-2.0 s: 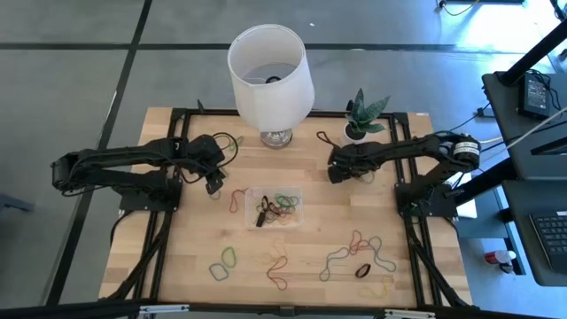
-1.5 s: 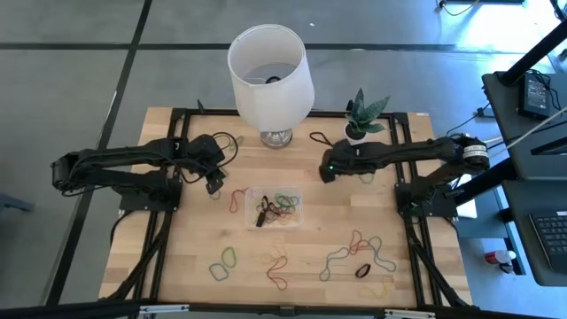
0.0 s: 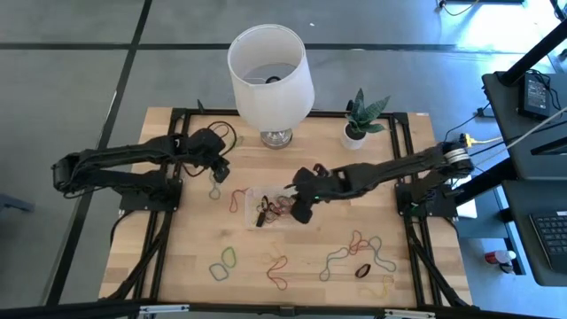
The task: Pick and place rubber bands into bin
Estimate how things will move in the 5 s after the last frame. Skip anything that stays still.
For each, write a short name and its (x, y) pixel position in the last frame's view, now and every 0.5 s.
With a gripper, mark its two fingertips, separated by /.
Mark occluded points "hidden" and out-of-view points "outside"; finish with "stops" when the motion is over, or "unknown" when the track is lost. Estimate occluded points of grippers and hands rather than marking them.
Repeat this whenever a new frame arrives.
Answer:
green rubber band: (236, 144) hidden hidden hidden hidden hidden hidden hidden (257, 208) stops
robot's left gripper: (229, 163)/(230, 164) (231, 144)/(237, 150) (232, 143)/(237, 147) (226, 156)/(226, 156) (240, 174)/(240, 174) (265, 198)/(266, 199) (261, 204)/(265, 208) (260, 200)/(261, 202) (241, 199)/(241, 199) (230, 201)/(230, 201) (230, 204)/(230, 204)
robot's right gripper: (291, 198)/(295, 191) (320, 202)/(323, 199) (314, 198)/(316, 196) (324, 204)/(325, 202) (344, 203)/(344, 203) (349, 202)/(349, 202) (350, 204)/(350, 204) (349, 201)/(349, 201) (349, 200)/(349, 200) (375, 233)/(377, 232) (380, 254)/(387, 251)

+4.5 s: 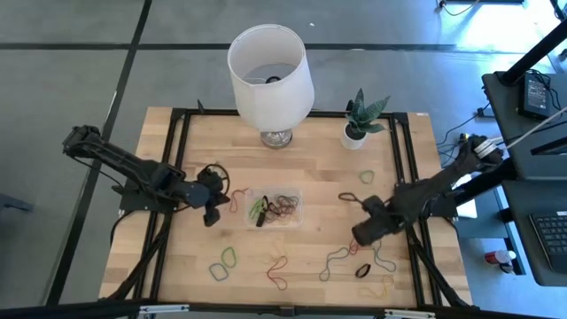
blue rubber band: (381, 253) (381, 253) hidden hidden hidden hidden hidden hidden (286, 206) stops
robot's left gripper: (230, 201)/(230, 201) (230, 204)/(230, 204) (234, 204)/(234, 204) (234, 206)/(234, 206) (234, 206)/(234, 206) (234, 206)/(234, 206) (234, 205)/(234, 206) (235, 200)/(235, 201) (229, 187)/(232, 193) (221, 181)/(226, 185) (214, 194)/(220, 195)
robot's right gripper: (375, 233)/(377, 232) (380, 254)/(387, 251) (378, 258)/(380, 257) (373, 242)/(373, 242) (323, 218)/(323, 218) (283, 206)/(283, 206) (285, 203)/(289, 197) (295, 204)/(299, 196) (339, 206)/(341, 203) (343, 206)/(345, 204) (343, 206)/(344, 204)

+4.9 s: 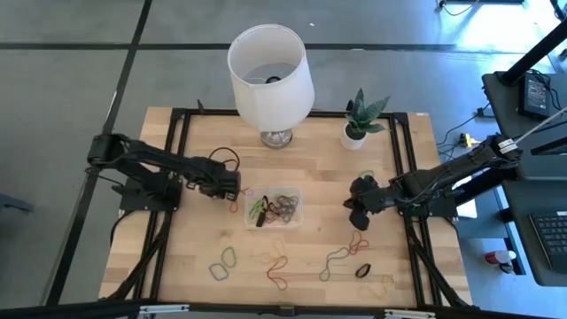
robot's left gripper: (216, 192)/(221, 193) (218, 200)/(218, 200) (219, 187)/(219, 187) (212, 196)/(217, 196) (208, 198)/(215, 197) (210, 199)/(210, 199) (228, 186)/(228, 186) (263, 189)/(263, 190) (270, 201)/(270, 201) (267, 212)/(268, 212) (265, 207)/(271, 212)

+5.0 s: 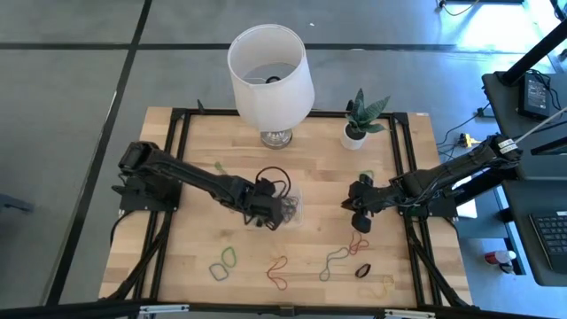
green rubber band: (367, 177) (367, 177) hidden hidden hidden hidden hidden (263, 205) stops
robot's left gripper: (265, 207)/(271, 212) (250, 191)/(250, 191) (240, 184)/(240, 184) (236, 183)/(236, 183) (236, 188)/(236, 188) (236, 187)/(236, 187) (236, 183)/(236, 183) (236, 183)/(236, 183) (235, 178)/(235, 179) (228, 155)/(234, 162) (221, 162)/(229, 164)
robot's right gripper: (341, 208)/(342, 205) (334, 200)/(335, 198) (353, 175)/(355, 174) (359, 176)/(365, 175) (358, 180)/(358, 180) (319, 180)/(319, 180) (279, 198)/(280, 197) (278, 209)/(283, 204) (306, 205)/(309, 201) (333, 213)/(334, 212) (345, 209)/(345, 209)

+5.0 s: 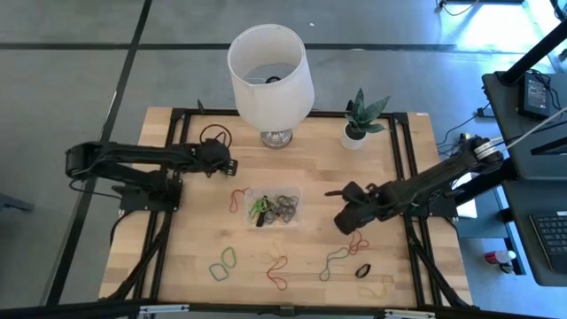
robot's left gripper: (221, 162)/(229, 164) (217, 172)/(224, 172) (233, 175)/(233, 175) (268, 189)/(268, 189) (280, 216)/(280, 216) (280, 212)/(282, 219) (278, 207)/(279, 208) (254, 207)/(254, 207) (233, 217)/(233, 217) (229, 225)/(229, 225) (227, 229)/(227, 229)
robot's right gripper: (345, 209)/(345, 209) (365, 188)/(365, 188) (365, 187)/(365, 187) (356, 201)/(357, 201) (355, 203)/(355, 203) (354, 204)/(354, 204) (350, 205)/(350, 205) (340, 207)/(340, 207) (356, 231)/(357, 230) (357, 242)/(365, 241) (357, 243)/(358, 243)

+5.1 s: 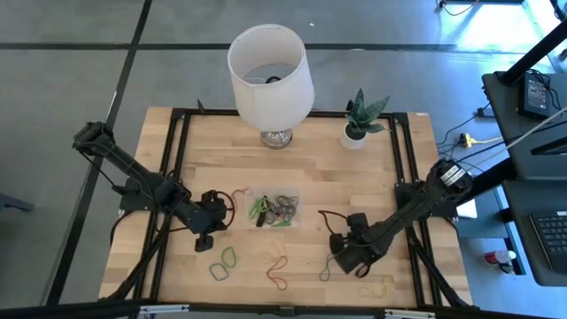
robot's left gripper: (227, 229)/(227, 229) (228, 227)/(228, 227) (229, 225)/(229, 226) (229, 225)/(229, 225) (231, 220)/(231, 220) (230, 209)/(230, 210) (231, 189)/(235, 196) (228, 189)/(233, 195) stops
robot's right gripper: (356, 241)/(356, 241) (318, 213)/(318, 213) (283, 204)/(284, 204) (283, 210)/(290, 206) (282, 211)/(292, 202) (328, 205)/(337, 198) (344, 224)/(350, 219) (349, 221)/(354, 215) (353, 219)/(358, 212) stops

